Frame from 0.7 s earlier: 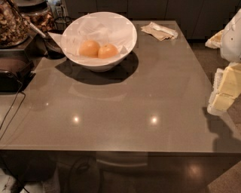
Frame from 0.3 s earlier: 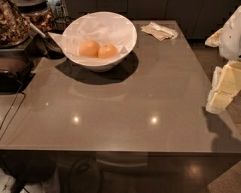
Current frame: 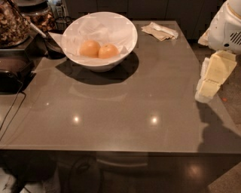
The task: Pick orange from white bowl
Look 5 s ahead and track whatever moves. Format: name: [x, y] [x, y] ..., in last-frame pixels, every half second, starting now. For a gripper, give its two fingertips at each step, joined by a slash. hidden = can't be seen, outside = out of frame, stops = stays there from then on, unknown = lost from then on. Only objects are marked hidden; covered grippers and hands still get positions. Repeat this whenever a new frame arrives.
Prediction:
gripper with yellow fingers: [201, 100]/[199, 42] [184, 83]/[188, 35] [172, 69]/[179, 28] [161, 58]/[172, 21] [151, 46]/[164, 14] [133, 42]/[147, 13] [116, 38]/[130, 12] [114, 39]/[127, 14] [111, 41]/[124, 17] [111, 45]/[122, 21] [108, 47]/[119, 25]

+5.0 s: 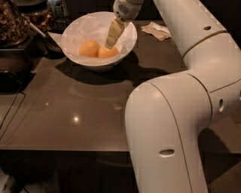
orange: [108, 53] [108, 53] [108, 53] [108, 53] [108, 53] [108, 53] [108, 53] [108, 53] [108, 51] [110, 46] [112, 40]
gripper with yellow fingers: [108, 47]/[119, 25] [107, 50]/[118, 28] [106, 52]/[117, 31] [105, 55]/[116, 34] [102, 58]/[114, 37] [101, 60]/[113, 39] [102, 61]/[112, 44] [103, 61]/[111, 48] [103, 59]/[111, 47] [104, 56]/[112, 44] [106, 51]/[113, 37]

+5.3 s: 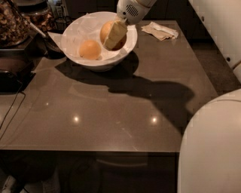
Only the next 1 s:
orange: [113, 35] [113, 39] [114, 44]
gripper with yellow fingers: [107, 48]/[114, 33] [107, 52]/[113, 36] [107, 58]/[114, 40]

